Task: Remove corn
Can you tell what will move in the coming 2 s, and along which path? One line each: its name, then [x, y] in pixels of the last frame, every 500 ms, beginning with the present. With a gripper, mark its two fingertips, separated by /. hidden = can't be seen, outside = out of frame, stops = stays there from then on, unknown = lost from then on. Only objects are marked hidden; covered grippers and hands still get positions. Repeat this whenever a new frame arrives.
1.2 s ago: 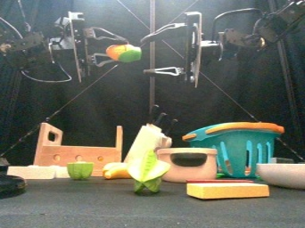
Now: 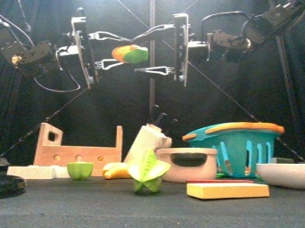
green toy corn husk: [136, 56] [136, 56] [136, 57] [134, 64] [135, 70]
right gripper: [133, 40]/[134, 70] [132, 43]/[135, 68] [131, 48]/[135, 65] [135, 62]/[136, 68] [139, 70]/[140, 74]

